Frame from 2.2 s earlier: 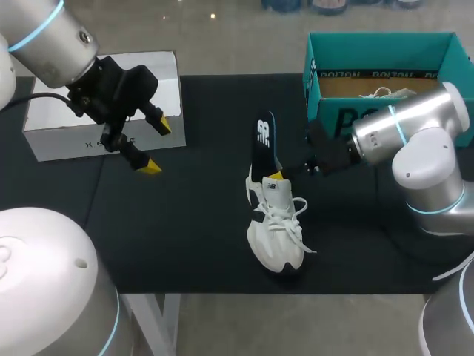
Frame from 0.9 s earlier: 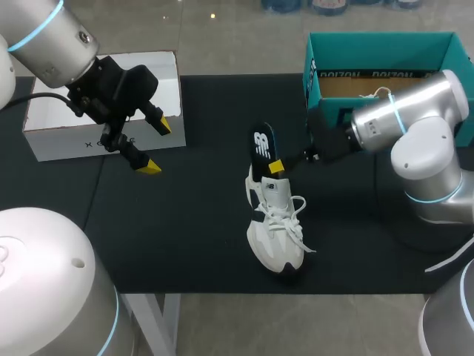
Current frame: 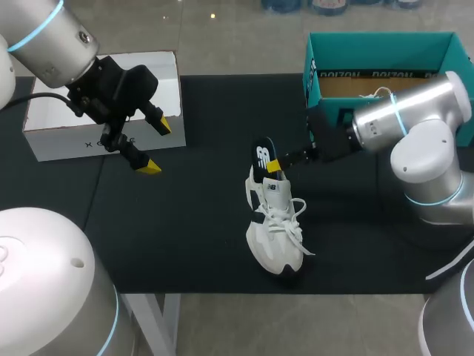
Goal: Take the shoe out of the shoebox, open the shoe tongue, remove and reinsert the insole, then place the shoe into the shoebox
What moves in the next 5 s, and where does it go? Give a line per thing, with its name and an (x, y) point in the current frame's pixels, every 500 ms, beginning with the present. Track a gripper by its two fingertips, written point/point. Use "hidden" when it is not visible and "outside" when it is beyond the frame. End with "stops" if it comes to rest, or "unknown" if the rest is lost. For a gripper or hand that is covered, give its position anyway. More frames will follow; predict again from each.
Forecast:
black insole with white logo: (270, 195) (270, 196) (270, 204) (271, 211) (271, 213) (272, 214) (272, 214) (272, 214) hidden hidden hidden
right gripper: (267, 168)/(280, 168) (271, 162)/(284, 162) (273, 173)/(284, 172) (272, 182)/(283, 179) (273, 171)/(285, 169) (275, 150)/(287, 149) (275, 156)/(305, 147) (276, 157)/(305, 145) (273, 170)/(288, 163) (271, 181)/(274, 179) (270, 189)/(274, 188)

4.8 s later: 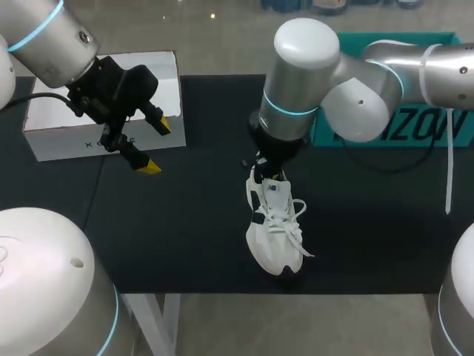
right gripper: (271, 185)/(275, 183) (270, 196)/(273, 194) (270, 180)/(274, 179) (270, 190)/(274, 188) (270, 191)/(273, 189) (280, 177)/(284, 175) (278, 184)/(282, 182) (267, 192)/(280, 188) (258, 191)/(287, 182) (251, 182)/(287, 172) (262, 188)/(300, 177)

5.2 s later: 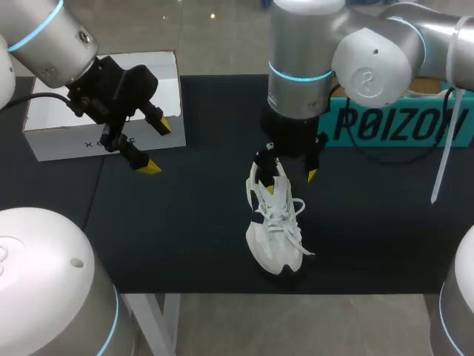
right gripper: (272, 195)/(309, 182) (275, 192)/(297, 184) (279, 189)/(286, 186) (276, 190)/(287, 175) (273, 189)/(285, 164) (274, 183)/(278, 156) (274, 178)/(274, 151) (270, 177)/(271, 151) (267, 177)/(268, 151) (266, 171)/(268, 153) (267, 166)/(269, 156)

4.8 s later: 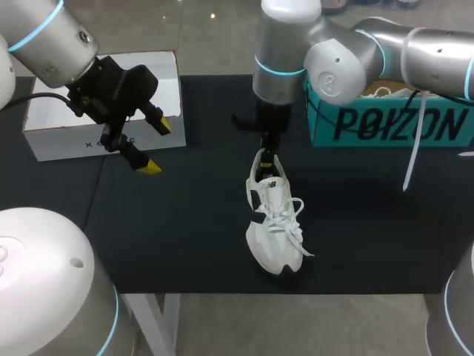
white sneaker: (273, 217) (276, 213) (275, 198) (280, 163) (285, 129) (297, 98) (350, 80) (364, 73) (373, 53) (395, 56) (398, 71)
right gripper: (266, 168)/(268, 155) (269, 162)/(270, 157) (267, 144)/(268, 139) (280, 106)/(282, 102) (292, 69)/(295, 66) (320, 41)/(328, 37) (392, 36)/(402, 30) (420, 37)/(431, 33) (430, 24)/(440, 24) (452, 36)/(461, 38) (453, 56)/(462, 59)

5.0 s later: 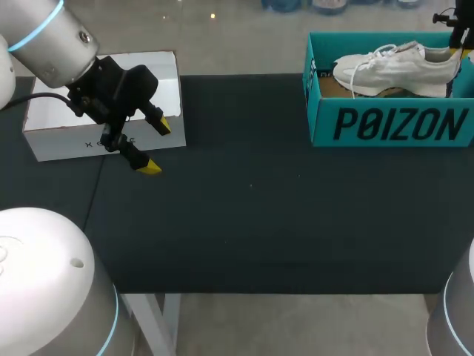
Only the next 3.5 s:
white sneaker: (398, 71) (394, 84) (394, 78) (399, 55) (396, 51) (391, 57) (386, 63) (384, 66)
right gripper: (453, 56)/(462, 59) (446, 68)/(455, 71) (446, 63)/(455, 67) (453, 39)/(463, 41) (449, 32)/(459, 35) (442, 39)/(451, 41) (435, 46)/(444, 48) (431, 50)/(440, 52)

